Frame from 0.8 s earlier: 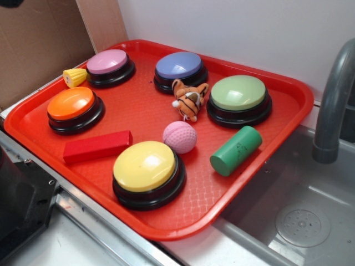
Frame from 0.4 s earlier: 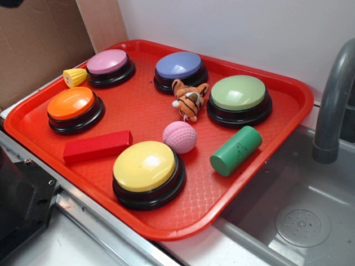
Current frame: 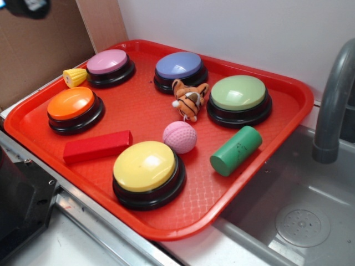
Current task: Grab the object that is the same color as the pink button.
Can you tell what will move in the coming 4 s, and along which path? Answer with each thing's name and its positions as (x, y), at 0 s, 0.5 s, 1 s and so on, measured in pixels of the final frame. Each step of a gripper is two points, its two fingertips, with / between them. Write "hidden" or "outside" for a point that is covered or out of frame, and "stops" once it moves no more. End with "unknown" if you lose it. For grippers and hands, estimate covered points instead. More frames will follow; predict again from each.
pink dimpled ball: (180, 137) (180, 137) (180, 137) (180, 137) (181, 132) (176, 127) (137, 93) (98, 60) (59, 27)
robot's right gripper: (8, 14)/(41, 20) (66, 49)/(107, 52) (128, 88)/(169, 92) (168, 123)/(207, 132) (187, 138)/(224, 151) (191, 140)/(219, 149) (180, 131)/(203, 138) (124, 77)/(146, 82) (67, 29)/(89, 34)

